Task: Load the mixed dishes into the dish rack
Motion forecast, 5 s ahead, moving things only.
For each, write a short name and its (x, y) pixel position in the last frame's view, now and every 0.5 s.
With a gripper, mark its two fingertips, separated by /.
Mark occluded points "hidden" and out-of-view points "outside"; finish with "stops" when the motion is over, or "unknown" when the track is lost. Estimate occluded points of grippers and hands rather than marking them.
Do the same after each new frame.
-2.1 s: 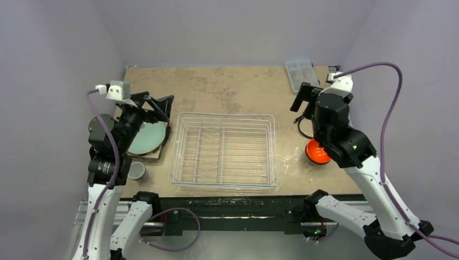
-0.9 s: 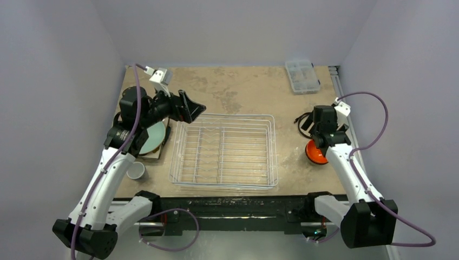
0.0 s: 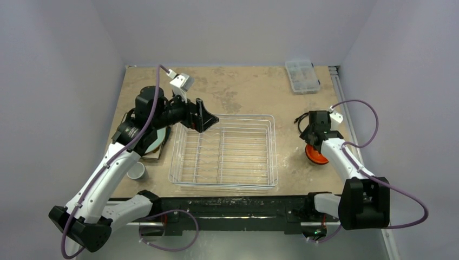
orange bowl: (318, 152) (319, 152) (320, 152) (318, 144) (294, 121) (261, 121) (238, 122) (231, 126) (227, 129) stops
robot's left gripper: (202, 109)/(218, 118) (203, 111)/(219, 119) (203, 111)/(220, 120) (205, 112)/(221, 120) (206, 113)/(222, 121) (204, 110)/(218, 121) (212, 112)/(227, 125) (215, 116)/(230, 129) (216, 118)/(231, 133) stops
robot's right gripper: (307, 137)/(317, 144) (311, 140)/(315, 144) (314, 140)/(316, 141) (320, 136)/(320, 137) (282, 105)/(283, 106) (251, 114)/(251, 114) (241, 111)/(240, 112) (227, 122)/(227, 123) (234, 117)/(234, 117) stops

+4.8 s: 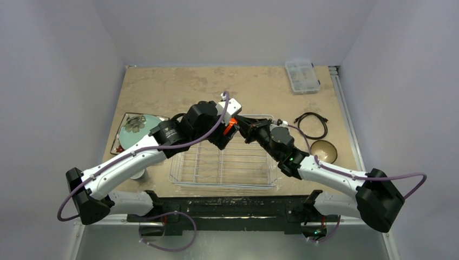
orange bowl: (227, 129) (227, 129) (227, 129) hidden hidden hidden (242, 130) (252, 133) (252, 134) hidden (255, 144)
robot's left gripper: (218, 122)/(231, 136) (216, 121)/(231, 136) (216, 121)/(231, 136) (215, 122)/(227, 133) (211, 120)/(224, 131) (217, 124)/(229, 135) (237, 127)/(247, 139) (250, 129)/(257, 141) (250, 128)/(256, 144) (250, 131)/(260, 149) (239, 132)/(253, 145)
robot's right gripper: (233, 117)/(233, 117) (233, 117)/(233, 118) (232, 117)/(232, 118) (232, 116)/(231, 118) (249, 120)/(248, 133) (295, 111)/(311, 119) (322, 126)/(336, 133) (362, 136)/(371, 144) (361, 137)/(371, 144) (359, 135)/(369, 143) (353, 134)/(364, 141)

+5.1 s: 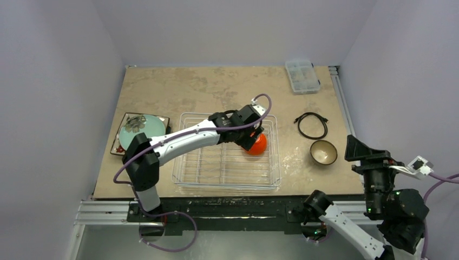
dark bowl with beige interior: (323, 152) (323, 152) (323, 152) (323, 152) (323, 152) (323, 152) (323, 152) (323, 152) (323, 152) (320, 147) (309, 131)
robot's left gripper: (235, 134)/(249, 144) (245, 147)/(254, 152) (252, 137)/(261, 141) (254, 133)/(264, 136) (228, 108)/(247, 119) (205, 110)/(225, 125) (204, 109)/(224, 125) (205, 110)/(225, 126) (208, 112)/(228, 128) (210, 113)/(229, 130) (212, 115)/(230, 131)
robot's right gripper: (350, 133)/(361, 141) (327, 129)/(341, 136) (319, 129)/(333, 135) (314, 128)/(327, 134) (299, 124)/(313, 130) (300, 122)/(312, 130) (315, 134)/(321, 140) (312, 144)/(318, 149) (311, 146)/(315, 149) (316, 145)/(317, 146) (308, 127)/(308, 128)

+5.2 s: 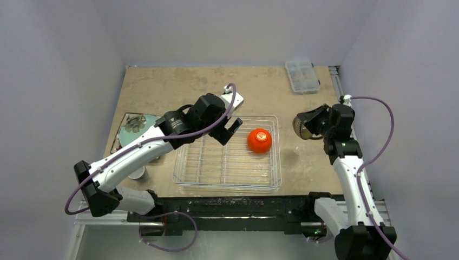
dark bowl with beige interior: (305, 126) (269, 111) (239, 121) (234, 123) (232, 124) (231, 124) (230, 124) hidden hidden (251, 156) (252, 158)
robot's left gripper: (213, 116)/(231, 132) (215, 117)/(233, 134) (218, 114)/(237, 130) (225, 116)/(242, 130) (224, 117)/(240, 129) (225, 119)/(238, 129) (222, 121)/(235, 131) (222, 121)/(235, 132) (244, 146)/(251, 161) (247, 149)/(254, 164) (248, 153)/(255, 167)
robot's right gripper: (300, 115)/(300, 116) (271, 101)/(271, 102) (241, 109)/(241, 110) (235, 109)/(235, 110) (235, 109)/(235, 110) (235, 110)/(235, 111) (235, 104)/(243, 118) (276, 110)/(294, 122) (323, 116)/(338, 130) (328, 121)/(344, 135) (327, 122)/(344, 135)

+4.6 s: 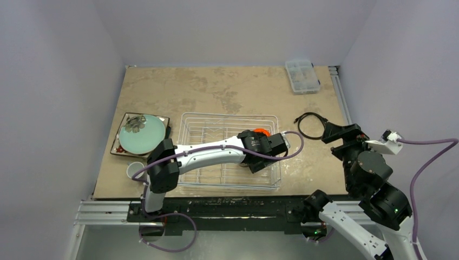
dark bowl with beige interior: (251, 156) (252, 159) (252, 162) (259, 174) stops
robot's left gripper: (246, 150)/(253, 164) (248, 154)/(256, 168) (250, 154)/(261, 174) (252, 158)/(263, 177) (237, 150)/(253, 165) (196, 136)/(216, 146) (139, 156)/(162, 145) (134, 164)/(149, 148) (130, 167)/(143, 149) (136, 172)/(145, 157) (141, 173)/(146, 165)
robot's right gripper: (328, 122)/(344, 135) (327, 122)/(344, 135) (327, 122)/(344, 135) (326, 122)/(343, 135) (323, 123)/(341, 135) (314, 123)/(333, 134) (301, 120)/(321, 129) (298, 122)/(318, 129) (288, 119)/(309, 126) (282, 118)/(302, 124) (287, 118)/(308, 125)

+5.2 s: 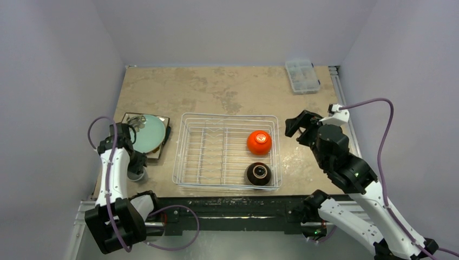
grey-blue mug: (137, 172) (135, 177) (145, 149) (208, 110) (234, 94) (234, 103) (237, 106) (238, 107) (238, 112) (238, 126) (239, 139)
robot's left gripper: (142, 171)/(145, 167) (139, 171)/(140, 170) (147, 143)/(148, 142) (213, 108)/(213, 108) (226, 97)/(226, 98) (226, 105)/(226, 105) (229, 108)/(229, 108) (230, 108)/(230, 108) (231, 108)/(230, 108) (221, 107)/(227, 111) (193, 99)/(207, 105)
robot's right gripper: (287, 119)/(307, 126) (288, 120)/(308, 127) (285, 121)/(306, 127) (255, 135)/(276, 131) (244, 142)/(254, 133) (239, 131)/(247, 120) (232, 116)/(239, 107) (230, 110)/(234, 103) (233, 109)/(237, 105) (244, 123)/(255, 121) (241, 134)/(252, 128)

